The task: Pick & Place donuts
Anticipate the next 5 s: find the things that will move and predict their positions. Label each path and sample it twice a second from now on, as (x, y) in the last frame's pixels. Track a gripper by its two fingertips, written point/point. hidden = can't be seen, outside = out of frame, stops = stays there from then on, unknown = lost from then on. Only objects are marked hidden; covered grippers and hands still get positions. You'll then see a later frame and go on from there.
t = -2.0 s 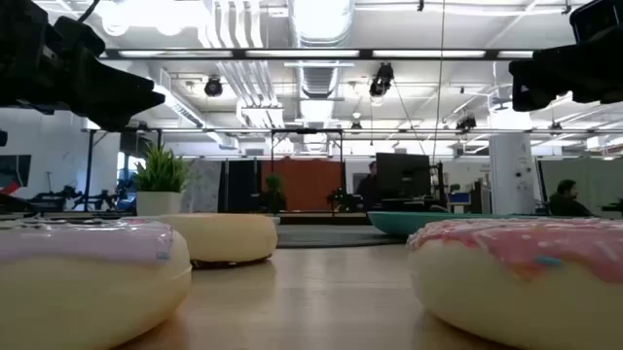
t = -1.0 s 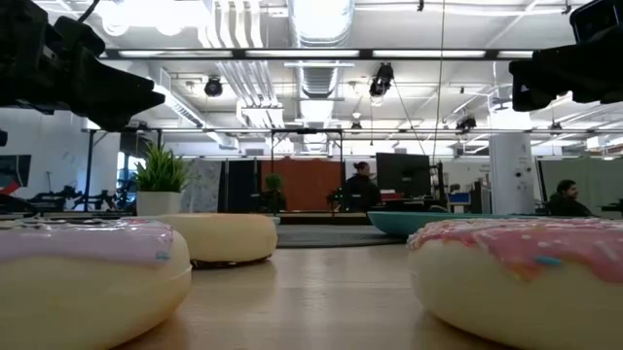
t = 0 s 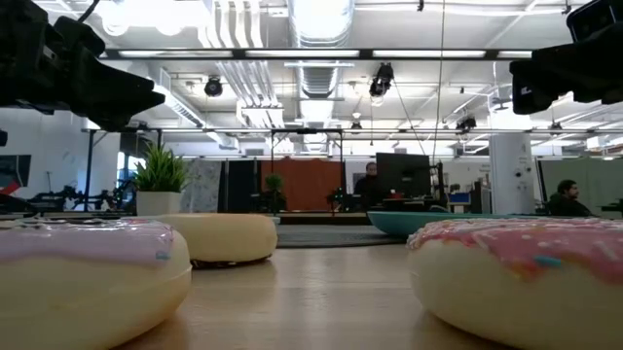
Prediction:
robot's right gripper: (531, 58)/(513, 67) (531, 56)/(513, 69) (509, 60)/(503, 83) (492, 83)/(492, 103) (523, 142)/(526, 154) (558, 162)/(557, 176) (554, 172)/(547, 182) (547, 170)/(542, 178) (571, 164)/(561, 175) (617, 157)/(600, 170) outside

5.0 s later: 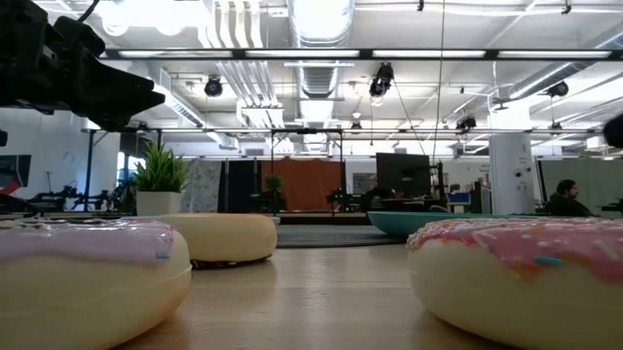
blue-frosted donut: hidden hidden hidden hidden hidden hidden (496, 106) (403, 82) hidden hidden hidden
robot's left gripper: (159, 106)/(151, 98) (159, 106)/(151, 97) (159, 106)/(151, 97) (159, 106)/(151, 97) (159, 106)/(151, 98) (159, 106)/(151, 98) (159, 106)/(151, 98) (162, 62)/(155, 41) (162, 54)/(157, 33) (183, 42)/(180, 21) outside
robot's right gripper: outside outside outside outside outside outside (461, 89)/(461, 89) (397, 73)/(397, 73) outside outside outside

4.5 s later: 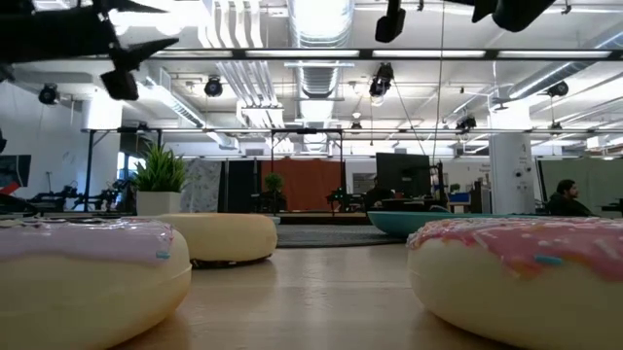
blue-frosted donut: hidden hidden hidden hidden hidden hidden hidden hidden hidden (326, 91) (210, 182)
robot's left gripper: (183, 42)/(180, 21) outside outside outside outside outside outside outside outside (331, 84)/(331, 83) (206, 184)/(206, 183)
robot's right gripper: outside outside outside outside outside outside outside outside outside (413, 20)/(420, 40) (393, 55)/(402, 74)

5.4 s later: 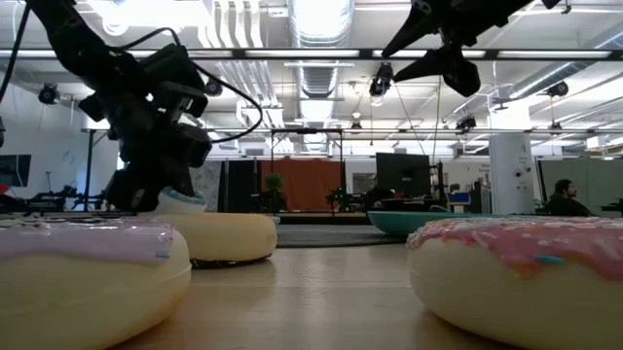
small yellow donut: hidden hidden hidden hidden hidden hidden hidden hidden hidden (70, 121) (167, 49)
robot's left gripper: (187, 196)/(190, 191) (167, 210)/(174, 204) (165, 174)/(167, 170) (27, 175)/(7, 173) outside outside outside outside outside (74, 97)/(74, 97) (179, 53)/(179, 53)
robot's right gripper: (381, 59)/(391, 79) (379, 55)/(388, 75) (380, 55)/(388, 75) (383, 65)/(390, 83) (375, 77)/(382, 96) (382, 76)/(389, 94) (382, 77)/(389, 94) (382, 81)/(390, 98) (380, 80)/(390, 98) (365, 55)/(372, 77) (305, 45)/(305, 59)

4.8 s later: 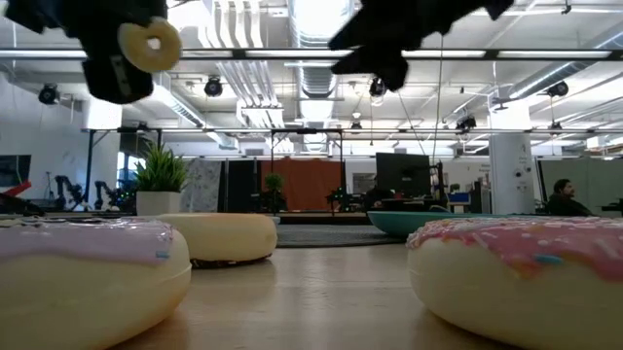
small yellow donut: (150, 44) (193, 58) (219, 71) (219, 84) (219, 98) (225, 101) (232, 101) (239, 102) (234, 137) (227, 182) (222, 208)
robot's left gripper: (149, 27)/(149, 27) (200, 63)/(200, 63) (217, 55)/(217, 55) (212, 74)/(212, 72) (215, 83)/(215, 76) (205, 85)/(205, 85) (214, 75)/(214, 75) (219, 81)/(219, 79) (187, 84)/(188, 67) (167, 54)/(168, 36) (160, 61)/(161, 43)
robot's right gripper: (328, 48)/(330, 68) (265, 43)/(261, 50) (234, 46)/(230, 55) (231, 61)/(231, 65) (244, 74)/(243, 75) (245, 76)/(241, 78) (236, 83)/(232, 85) (243, 100)/(242, 100) (253, 156)/(253, 157) (224, 196)/(226, 198) (228, 192)/(238, 200)

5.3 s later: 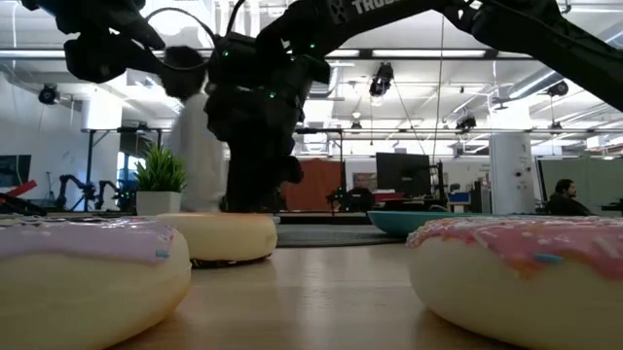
small white-frosted donut: hidden hidden hidden hidden (198, 126) (226, 53) (225, 55) (226, 57) (225, 59) (212, 91) (193, 144)
robot's left gripper: (159, 60)/(160, 43) (158, 63)/(159, 45) (153, 70)/(155, 53) (152, 71)/(154, 55) (152, 71)/(154, 54) (174, 66)/(178, 50) (200, 61)/(204, 49) (208, 57)/(213, 45) (214, 58)/(219, 45) (218, 59)/(218, 58) (185, 111)/(186, 111)
robot's right gripper: (233, 201)/(244, 210) (213, 198)/(222, 205) (213, 220)/(219, 221) (205, 224)/(207, 225) (207, 146)/(207, 146) (236, 56)/(236, 56) (234, 56)/(235, 56) (234, 57)/(234, 57) (233, 58)/(234, 58) (236, 59)/(237, 59) (246, 44)/(266, 52)

